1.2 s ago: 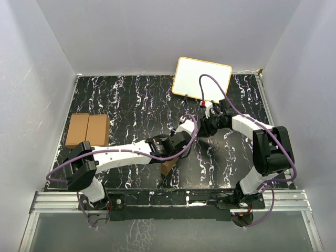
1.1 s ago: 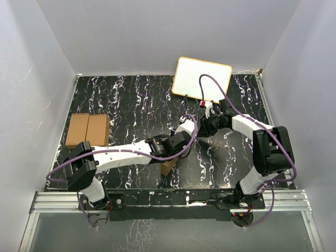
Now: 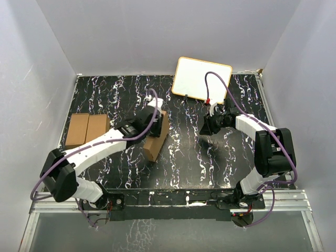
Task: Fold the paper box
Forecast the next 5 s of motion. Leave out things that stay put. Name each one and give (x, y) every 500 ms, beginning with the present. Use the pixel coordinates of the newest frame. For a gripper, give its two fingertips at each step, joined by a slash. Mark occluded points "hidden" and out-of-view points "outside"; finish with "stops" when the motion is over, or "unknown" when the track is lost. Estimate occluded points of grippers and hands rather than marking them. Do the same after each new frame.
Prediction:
brown cardboard box: (156, 136) (141, 126) (139, 123) (143, 122) (148, 122) (158, 127) stops
robot's left gripper: (155, 127)/(160, 128) (134, 117)/(139, 117) (135, 113)/(141, 113) (134, 114)/(147, 114) (147, 118)/(159, 118) (150, 114)/(163, 113) (121, 114)/(133, 108) (108, 82)/(123, 80) (106, 81)/(121, 78) (107, 83)/(122, 81) (109, 83)/(124, 81)
robot's right gripper: (200, 133)/(202, 131) (200, 133)/(202, 131) (200, 133)/(202, 131) (200, 133)/(202, 131) (200, 133)/(202, 131) (203, 131)/(206, 129) (220, 108)/(233, 100) (233, 66)/(252, 57) (240, 61)/(262, 55) (243, 59)/(265, 55) (243, 65)/(266, 62)

